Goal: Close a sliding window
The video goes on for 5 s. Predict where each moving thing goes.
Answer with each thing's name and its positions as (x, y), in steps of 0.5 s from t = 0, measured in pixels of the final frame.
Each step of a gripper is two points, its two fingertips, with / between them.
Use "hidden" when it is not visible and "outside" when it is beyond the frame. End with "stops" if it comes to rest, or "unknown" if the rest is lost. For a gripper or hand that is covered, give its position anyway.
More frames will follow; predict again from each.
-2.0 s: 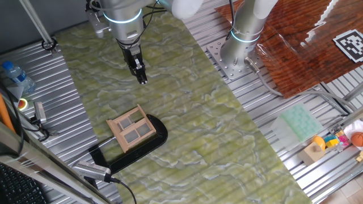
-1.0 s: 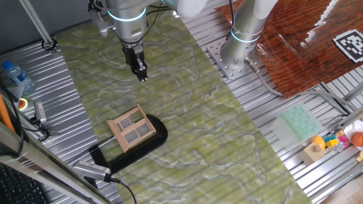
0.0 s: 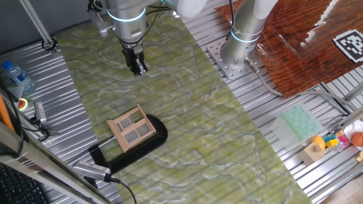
gripper: (137, 76)/(137, 76) (137, 76)/(137, 76) (137, 76)/(137, 76) (136, 76)/(136, 76) (136, 76)/(136, 76) (136, 76)/(136, 76) (135, 76)/(135, 76) (132, 78)/(132, 78) (127, 88)/(127, 88) (124, 96)/(124, 96) (118, 105)/(118, 105)

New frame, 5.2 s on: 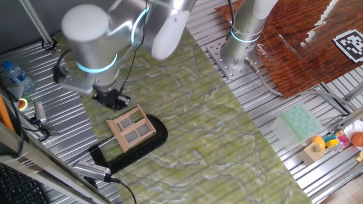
gripper: (116, 110)/(116, 110) (115, 116)/(115, 116) (116, 120)/(116, 120) (117, 121)/(117, 121) (120, 122)/(120, 122) (120, 122)/(120, 122) (120, 123)/(120, 123) (121, 122)/(121, 122) (120, 122)/(120, 122) (123, 119)/(123, 119) (120, 121)/(120, 121)

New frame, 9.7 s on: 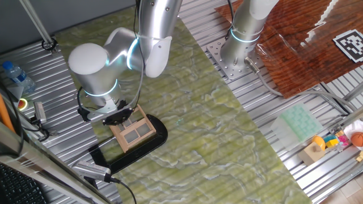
gripper: (123, 124)/(123, 124) (125, 123)/(125, 123) (123, 124)/(123, 124) (120, 126)/(120, 126) (123, 124)/(123, 124) (122, 125)/(122, 125) (123, 124)/(123, 124) (124, 124)/(124, 124) (126, 122)/(126, 122) (128, 121)/(128, 121) (130, 120)/(130, 120)

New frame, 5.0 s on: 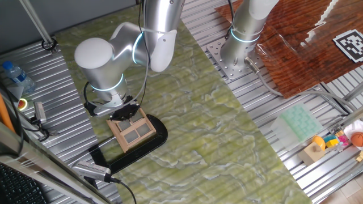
gripper: (130, 120)/(130, 120) (129, 121)/(129, 121) (127, 122)/(127, 122) (125, 123)/(125, 123) (127, 122)/(127, 122) (128, 121)/(128, 121) (129, 121)/(129, 121) (130, 121)/(130, 121) (129, 121)/(129, 121) (125, 123)/(125, 123) (124, 124)/(124, 124)

